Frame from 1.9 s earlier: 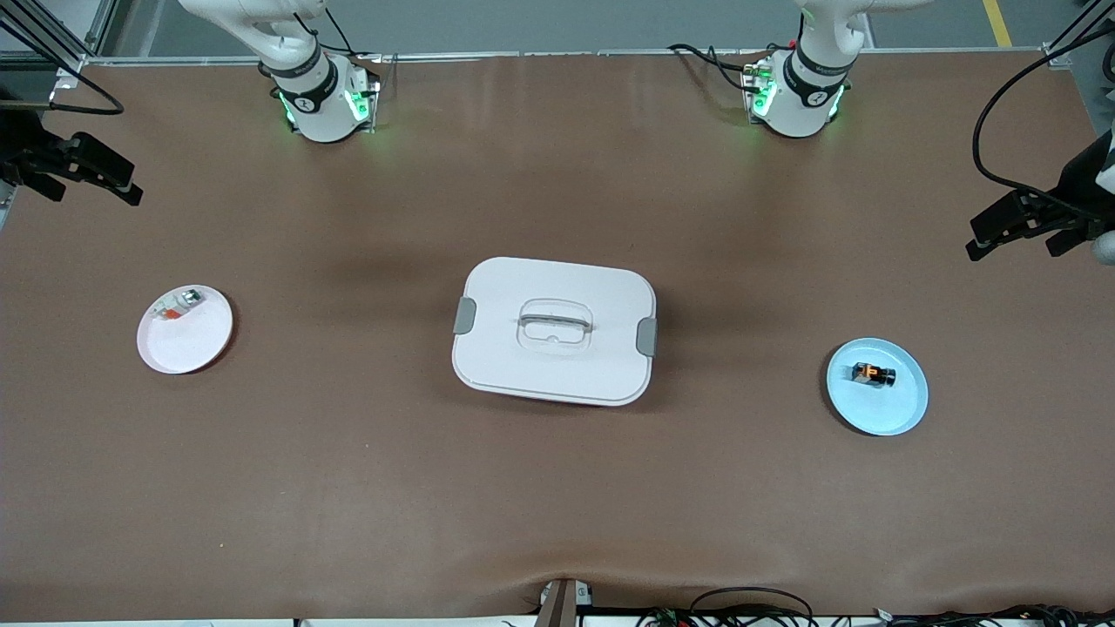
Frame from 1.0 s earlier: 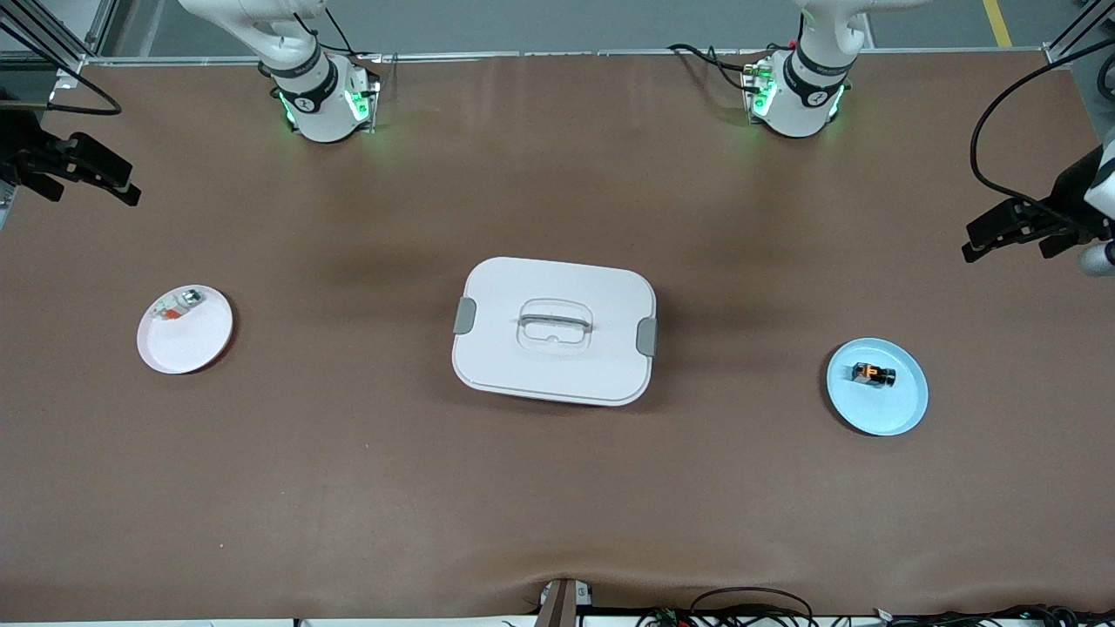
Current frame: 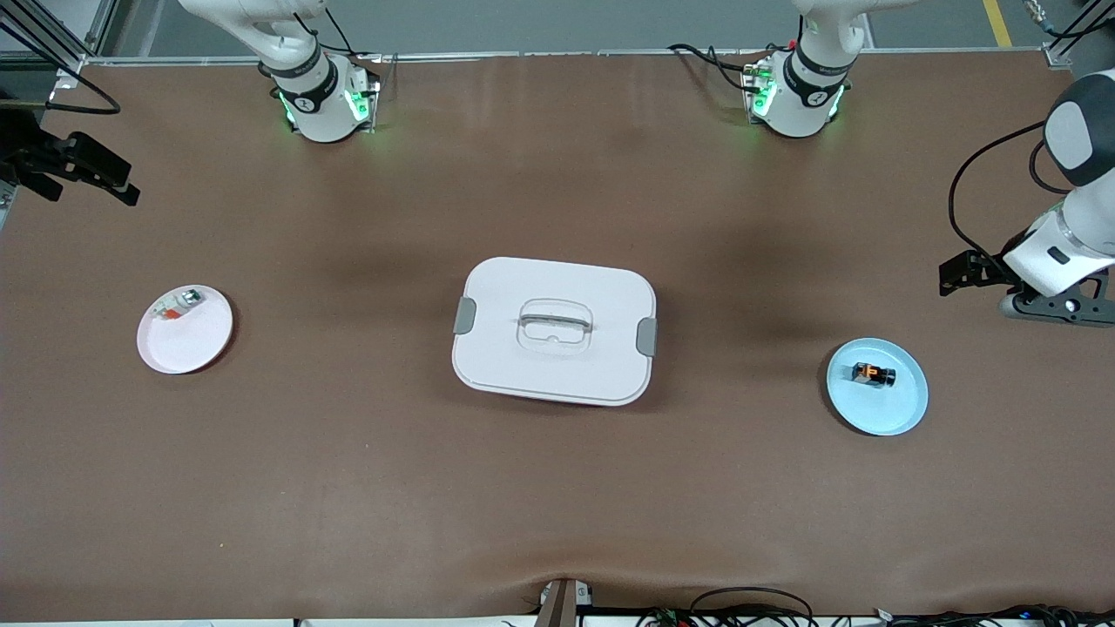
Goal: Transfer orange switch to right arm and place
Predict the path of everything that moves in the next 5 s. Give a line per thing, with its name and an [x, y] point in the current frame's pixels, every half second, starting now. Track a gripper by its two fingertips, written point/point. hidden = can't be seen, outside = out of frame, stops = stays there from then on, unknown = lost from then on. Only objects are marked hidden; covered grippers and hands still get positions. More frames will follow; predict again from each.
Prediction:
robot's left gripper: [945, 292]/[1007, 298] [912, 318]/[969, 327] [882, 349]/[934, 359] [871, 360]/[920, 371] [859, 364]/[908, 375] [851, 363]/[898, 374] [850, 365]/[897, 376] [849, 369]/[896, 380] [853, 372]/[888, 381] [858, 377]/[893, 385] [868, 382]/[906, 390]

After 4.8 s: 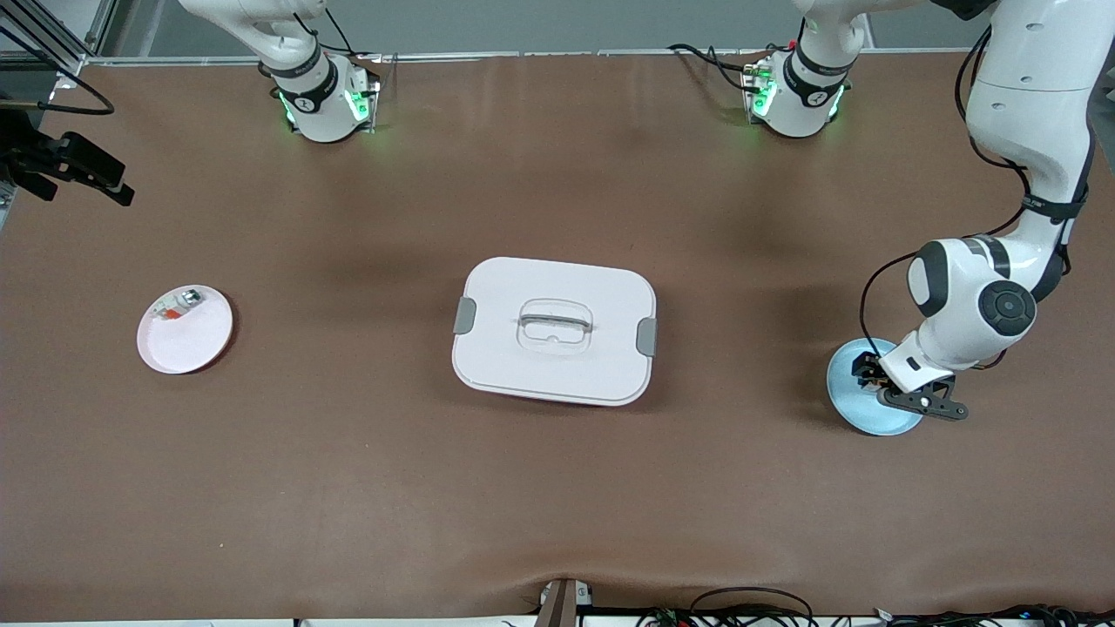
orange and black switch: [876, 374] [869, 369] [861, 364] [838, 355] [770, 336] [702, 316] [638, 299] [589, 290] [545, 274] [509, 254] [483, 241]
robot's left gripper: [863, 381]/[899, 390] [876, 376]/[914, 383] [870, 366]/[912, 368] [824, 363]/[867, 359] [760, 339]/[801, 328] [688, 312]/[723, 290] [623, 305]/[643, 269] [579, 302]/[587, 262] [534, 292]/[537, 250] [498, 267]/[504, 226] [476, 256]/[483, 217]
robot's right gripper: [57, 194]/[128, 199] [56, 194]/[127, 199] [55, 195]/[126, 200] [54, 201]/[125, 206] [62, 214]/[132, 219] [63, 229]/[132, 234] [76, 249]/[144, 255] [90, 257]/[152, 261] [141, 259]/[190, 257] [254, 268]/[295, 254] [330, 265]/[368, 242]

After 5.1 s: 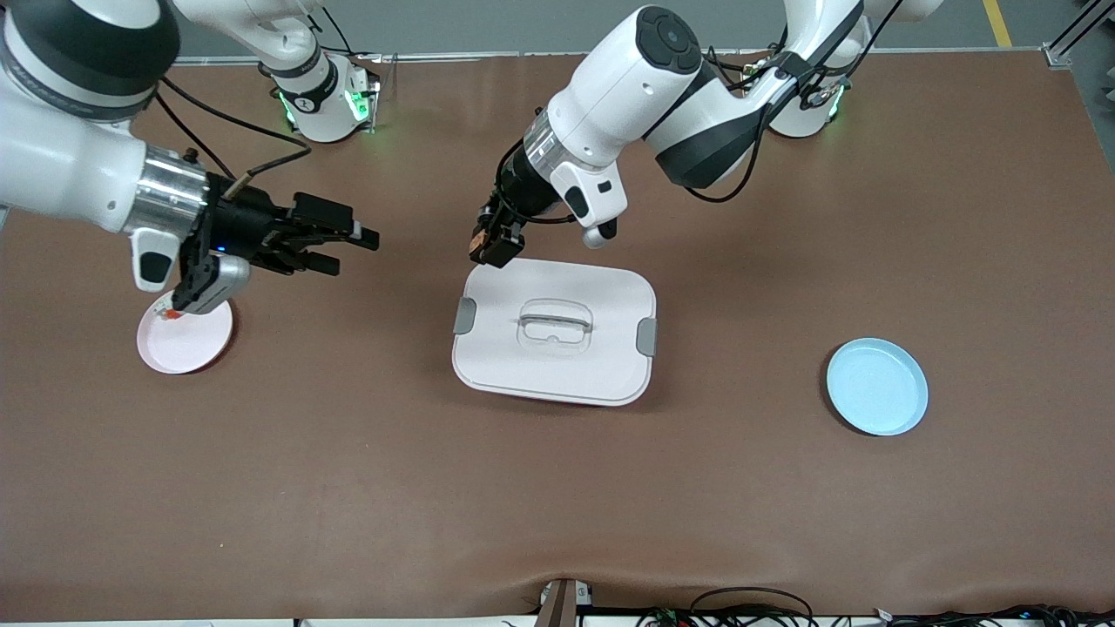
orange and black switch: [481, 244] [476, 249] [475, 250] [474, 250] [474, 251] [474, 251] [470, 249] [468, 249] [466, 250] [448, 257] [430, 265]
robot's right gripper: [342, 267]/[379, 243] [402, 265]/[440, 239] [428, 263]/[467, 236] [441, 261]/[481, 234] [444, 258]/[485, 231] [455, 258]/[496, 231] [473, 255]/[494, 239] [474, 254]/[492, 242] [474, 255]/[492, 242] [468, 260]/[486, 245] [441, 274]/[460, 259]

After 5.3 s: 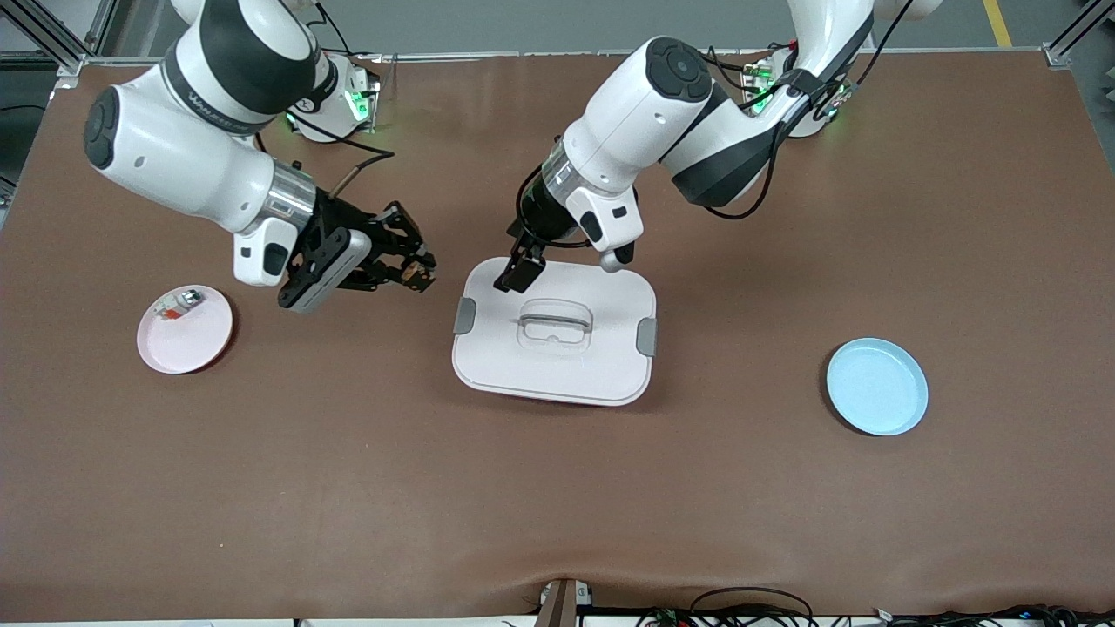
orange and black switch: [418, 270] [356, 279] [280, 284] [217, 291] [174, 303] [161, 318] [165, 326] [175, 327] [183, 328] [189, 328] [195, 329]
robot's left gripper: [499, 286]/[510, 236] [521, 299]/[535, 252] [556, 313]/[573, 269] [600, 318]/[629, 282] [654, 314]/[693, 288] [701, 305]/[750, 286] [767, 309]/[822, 297] [849, 307]/[908, 300] [913, 299]/[976, 289] [936, 292]/[1001, 281] [950, 284]/[1018, 275]
robot's right gripper: [416, 280]/[434, 263] [350, 286]/[368, 267] [274, 291]/[292, 270] [198, 300]/[214, 278] [160, 315]/[173, 293] [150, 329]/[160, 308] [169, 336]/[176, 316] [164, 335]/[170, 316] [180, 339]/[184, 321] [190, 339]/[194, 322] [191, 337]/[195, 319]

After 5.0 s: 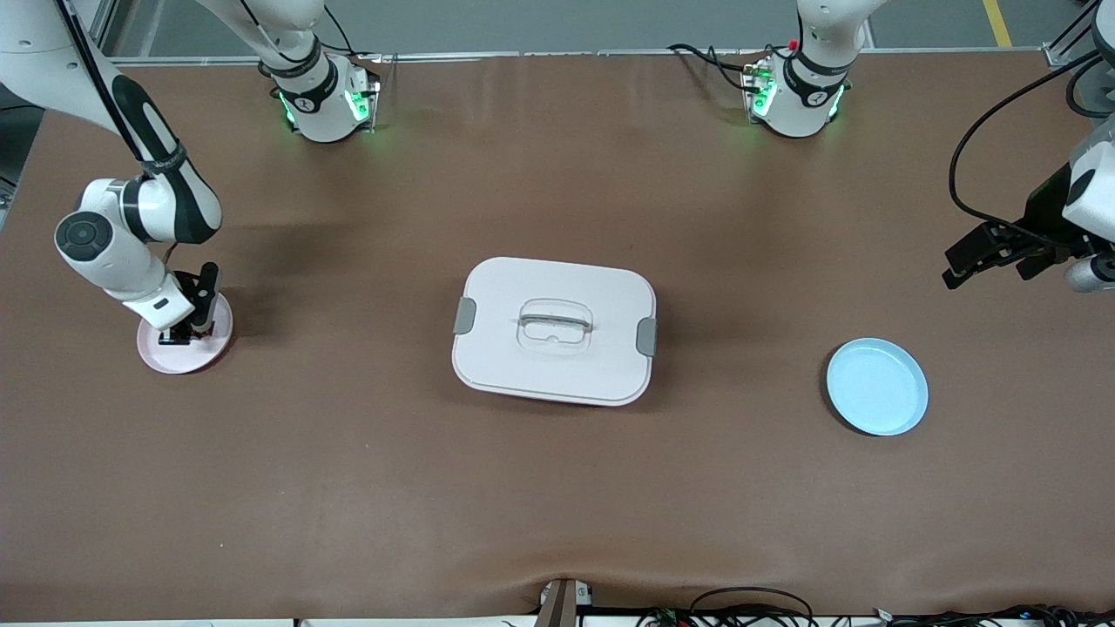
robot's left gripper: [950, 283]/[1018, 275] [951, 283]/[1019, 274] [950, 283]/[1017, 274] [947, 284]/[1014, 275] [948, 285]/[1015, 275] [946, 285]/[1014, 275] [948, 283]/[1015, 273] [955, 275]/[1024, 266] [958, 262]/[1030, 257] [968, 263]/[1042, 258] [967, 267]/[1040, 263]
robot's right gripper: [191, 337]/[195, 319] [192, 338]/[196, 320] [188, 346]/[195, 316] [177, 351]/[187, 310] [144, 335]/[167, 292] [114, 307]/[148, 264] [72, 276]/[123, 239] [90, 270]/[155, 247] [90, 267]/[158, 251] [25, 252]/[104, 245] [33, 239]/[107, 231]

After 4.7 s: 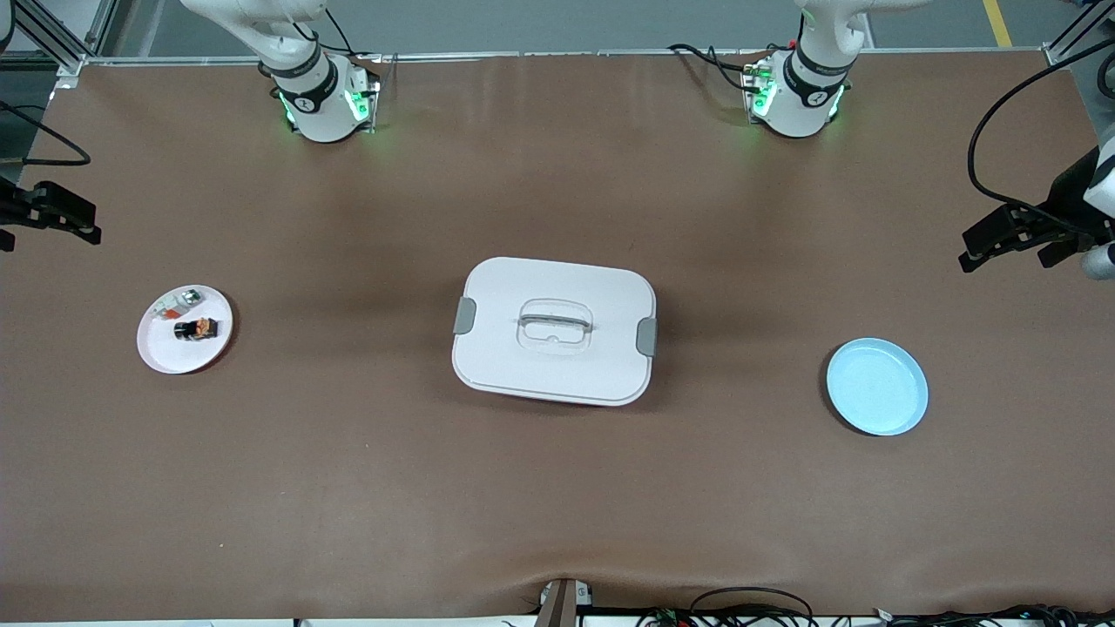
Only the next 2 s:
robot's right gripper: [16, 244]/[96, 237] [37, 235]/[109, 227] [32, 227]/[105, 220] [39, 219]/[114, 209] [43, 217]/[118, 206]

